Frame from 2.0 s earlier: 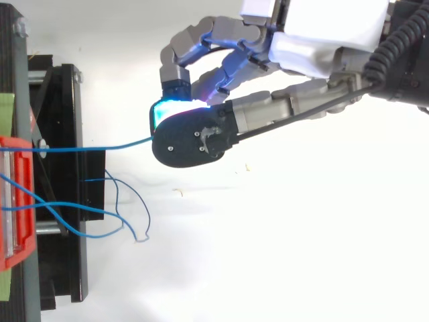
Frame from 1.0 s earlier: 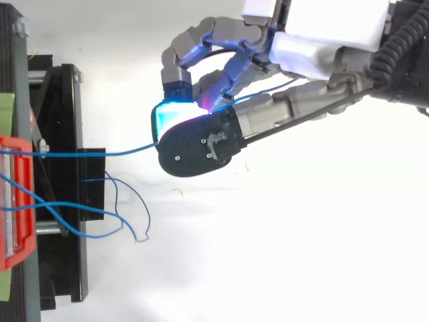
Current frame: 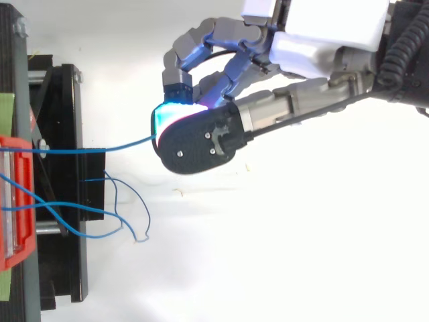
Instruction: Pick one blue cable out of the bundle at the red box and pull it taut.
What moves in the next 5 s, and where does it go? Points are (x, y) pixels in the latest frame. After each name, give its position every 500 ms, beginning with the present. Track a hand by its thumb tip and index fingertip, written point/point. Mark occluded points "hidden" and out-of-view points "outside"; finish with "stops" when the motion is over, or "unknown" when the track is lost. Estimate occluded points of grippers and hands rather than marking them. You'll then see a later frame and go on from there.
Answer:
blue cable: (160, 135) (160, 136) (160, 140) (160, 140) (160, 145) (161, 133) (160, 137) (160, 144) (160, 146) (160, 147) (160, 149)
five-fingered robot hand: (162, 152)/(176, 160) (156, 142)/(177, 160) (156, 146)/(178, 160) (157, 149)/(178, 160) (163, 160)/(178, 160) (164, 159)/(177, 161) (154, 138)/(177, 160) (154, 143)/(179, 159) (156, 146)/(179, 159) (156, 147)/(180, 159) (158, 150)/(180, 159)

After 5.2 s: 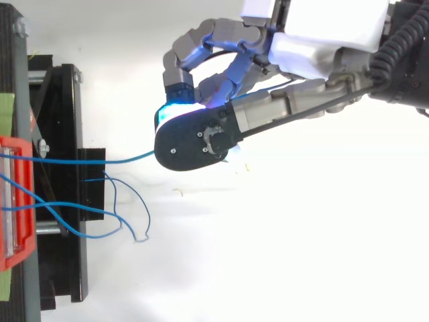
blue cable: (160, 150) (160, 153) (160, 156) (160, 159) (159, 163) (159, 164) (158, 171) (157, 177) stops
five-fingered robot hand: (158, 150)/(180, 160) (161, 155)/(181, 159) (161, 159)/(182, 159) (159, 162)/(182, 162) (159, 165)/(182, 166) (162, 165)/(182, 168) (167, 169)/(183, 171) (173, 173)/(184, 174) stops

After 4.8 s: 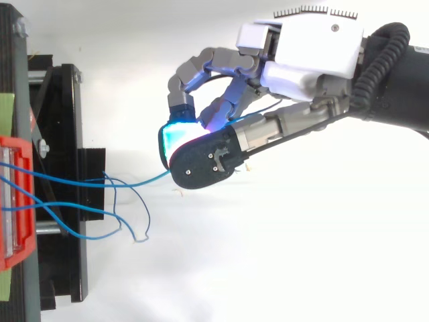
blue cable: (157, 177) (157, 175) (157, 173) (157, 172) (158, 173) (158, 170) (158, 167) (158, 169) (158, 171) (158, 173) (158, 175)
five-fingered robot hand: (173, 172)/(184, 173) (173, 171)/(184, 173) (173, 171)/(184, 174) (174, 171)/(183, 175) (176, 179)/(183, 175) (173, 178)/(183, 174) (168, 179)/(180, 174) (163, 184)/(176, 177) (163, 187)/(176, 180) (162, 189)/(176, 182) (162, 191)/(174, 184)

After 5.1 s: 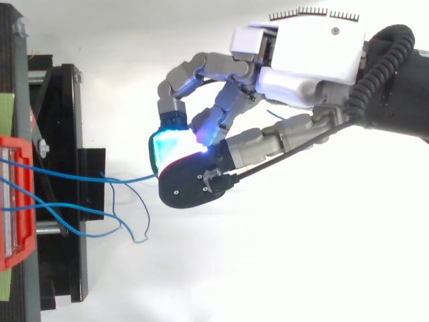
blue cable: (158, 175) (160, 173) (160, 174) (160, 174) (160, 175) (160, 174) (161, 164) (162, 160) (161, 166) (161, 173) (161, 172)
five-fingered robot hand: (162, 191)/(173, 184) (182, 183)/(193, 176) (181, 182)/(190, 176) (181, 182)/(188, 175) (181, 183)/(186, 176) (180, 180)/(185, 174) (176, 172)/(185, 174) (175, 166)/(185, 175) (176, 164)/(184, 176) (177, 162)/(184, 176) (185, 183)/(184, 177)

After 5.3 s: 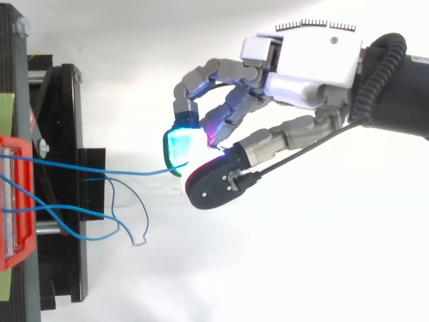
blue cable: (161, 172) (161, 166) (161, 165) (162, 162) (162, 162) (162, 160) (162, 157) (162, 155) (162, 144) (162, 144) (161, 153)
five-fingered robot hand: (189, 195)/(184, 177) (184, 187)/(185, 175) (185, 186)/(185, 173) (183, 184)/(186, 173) (184, 184)/(186, 174) (184, 182)/(186, 174) (182, 181)/(186, 173) (181, 176)/(186, 172) (174, 153)/(186, 172) (172, 137)/(186, 172) (173, 146)/(186, 173)

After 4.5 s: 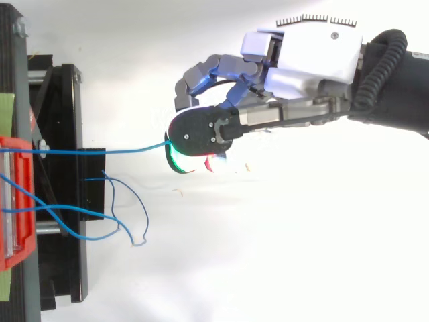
blue cable: (162, 144) (161, 154) (160, 163) (159, 169) (158, 170) stops
five-fingered robot hand: (172, 135)/(186, 172) (173, 147)/(186, 173) (175, 158)/(186, 173) (175, 165)/(186, 173) (174, 165)/(186, 172) (175, 167)/(184, 172) stops

